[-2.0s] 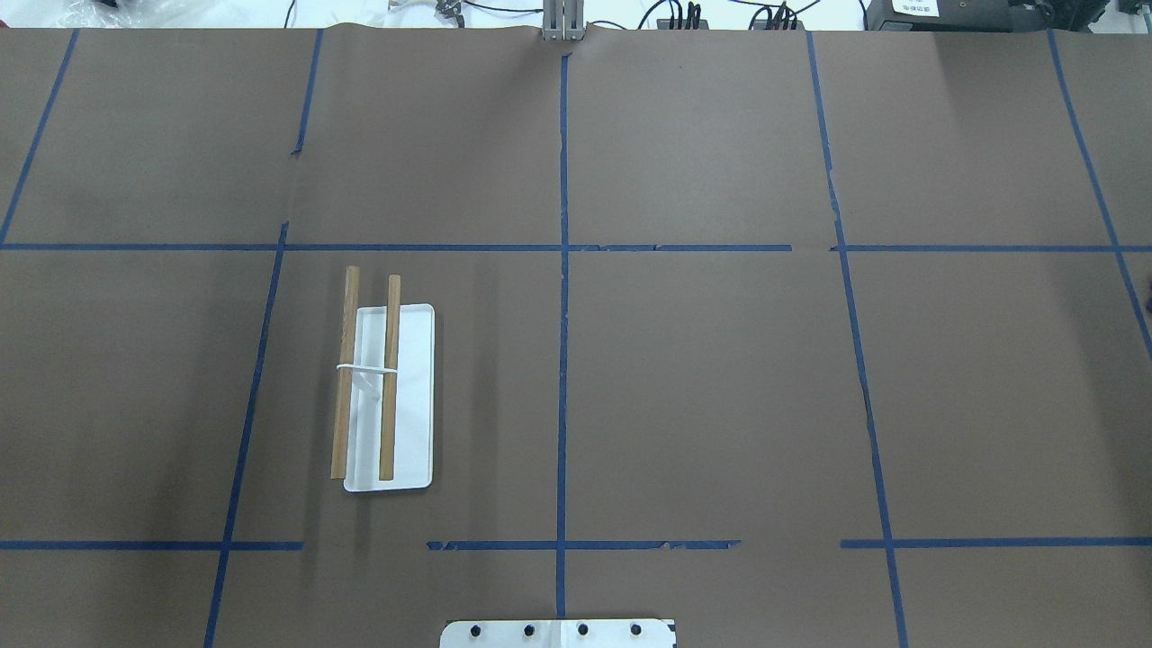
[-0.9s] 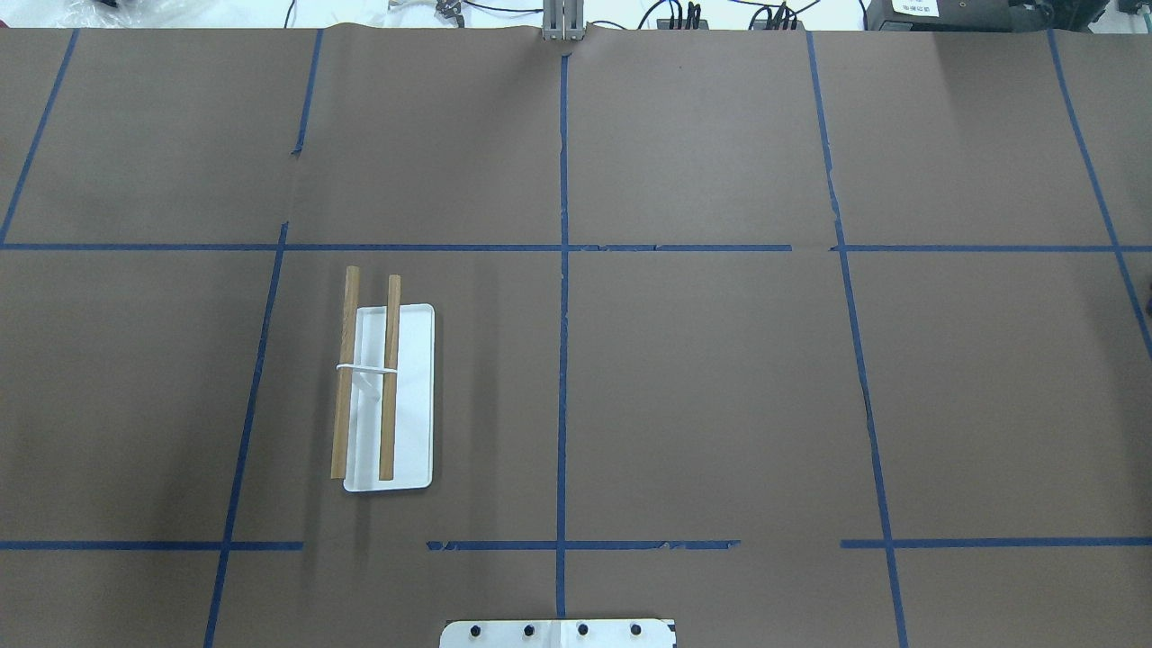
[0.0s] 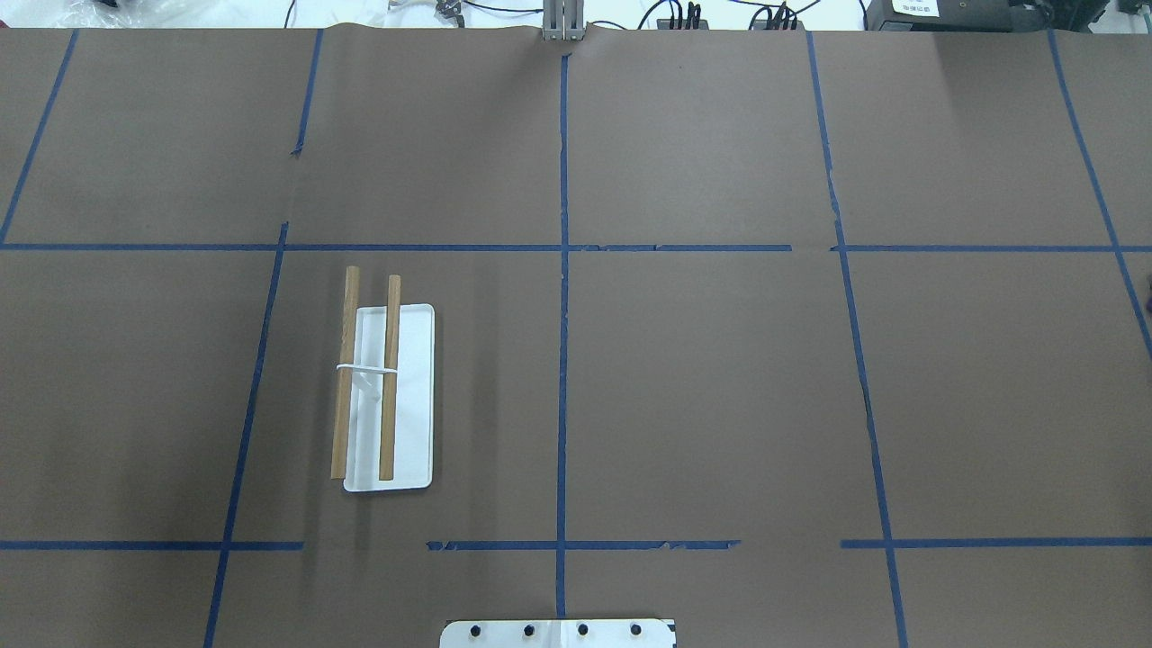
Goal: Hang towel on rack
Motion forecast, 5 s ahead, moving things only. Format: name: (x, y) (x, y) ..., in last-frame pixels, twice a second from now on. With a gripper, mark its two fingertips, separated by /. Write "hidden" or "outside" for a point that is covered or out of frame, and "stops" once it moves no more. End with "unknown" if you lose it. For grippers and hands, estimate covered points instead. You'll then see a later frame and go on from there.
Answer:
purple towel: (1150, 295) (1150, 295) (1150, 295) (1146, 294) (1140, 260) (1123, 166) (1034, 131) (824, 142) (662, 185) (596, 222) (570, 247)
robot's left gripper: outside outside outside outside outside outside outside outside/(46, 93) (217, 107)/(274, 86) (390, 162)/(442, 110) (467, 195)/(518, 132)
robot's right gripper: outside outside outside outside outside outside (1002, 109)/(1007, 107) (809, 116)/(815, 115) (654, 168)/(660, 168) (591, 214)/(598, 214) (574, 236)/(581, 236)

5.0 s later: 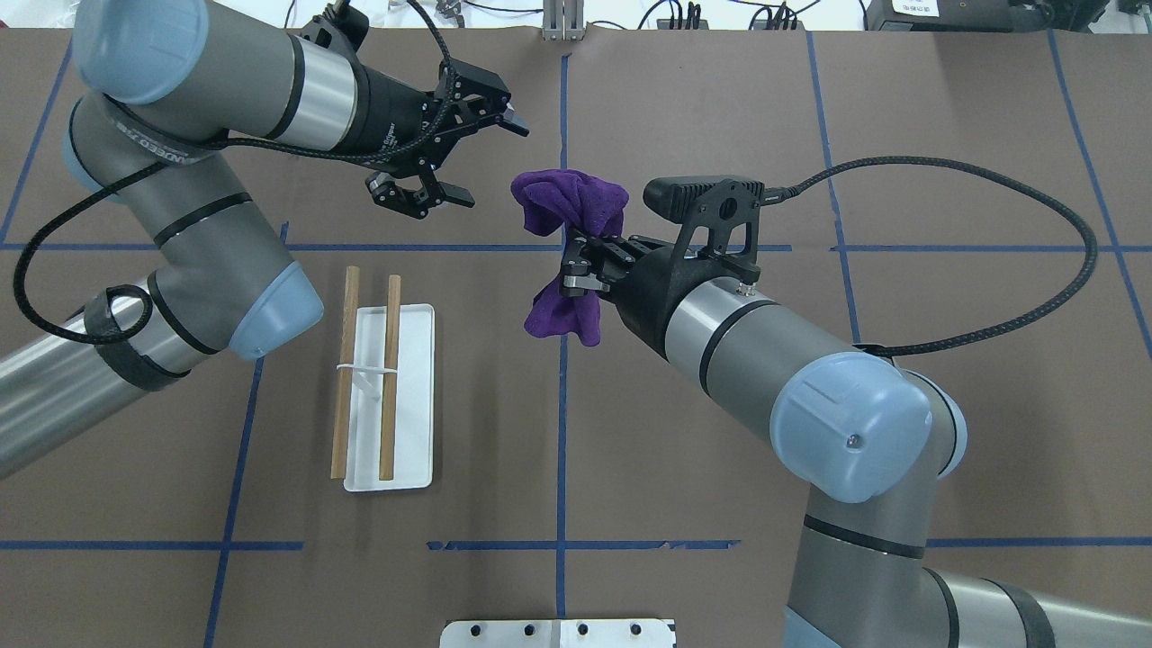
purple towel: (569, 248) (566, 248) (569, 247) (575, 254) (571, 265) (560, 240) (558, 247) (567, 240) (578, 228) (526, 261) (463, 302)
robot's left gripper: (469, 196)/(520, 133) (504, 220)/(557, 158) (531, 217)/(577, 163) (558, 192)/(561, 190) (559, 190)/(561, 187) (557, 187)/(559, 184) (560, 169)/(562, 166) (563, 122)/(565, 119) (578, 141)/(580, 138) (534, 206)/(536, 203) (452, 248)/(454, 246)
robot's right gripper: (574, 236)/(581, 236) (571, 237)/(579, 236) (571, 236)/(579, 235) (575, 240)/(582, 240) (560, 260)/(577, 259) (542, 280)/(616, 276) (612, 345)/(697, 332) (770, 357)/(861, 333) (918, 310)/(1011, 272) (1038, 254)/(1129, 219) (1088, 239)/outside

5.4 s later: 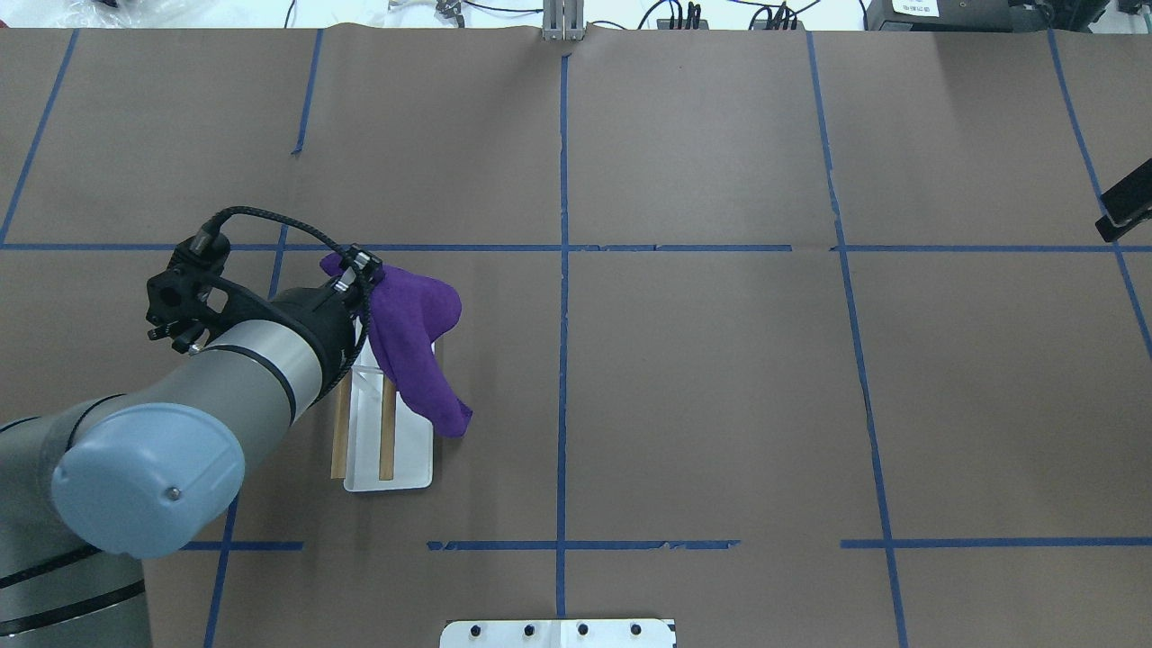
purple towel: (409, 337) (380, 341) (356, 346) (367, 353) (378, 360) stops
robot's left gripper: (370, 272)/(372, 270) (296, 297)/(297, 294) (259, 314)/(261, 312) (253, 340)/(255, 337) (237, 365)/(259, 344) (212, 362)/(280, 319) (159, 275)/(240, 249) (44, 192)/(136, 196) outside outside outside
robot's right gripper: (1095, 236)/outside (1112, 235)/outside (1114, 236)/outside (1111, 231)/outside (1113, 229)/outside (1119, 228)/outside outside outside outside outside outside

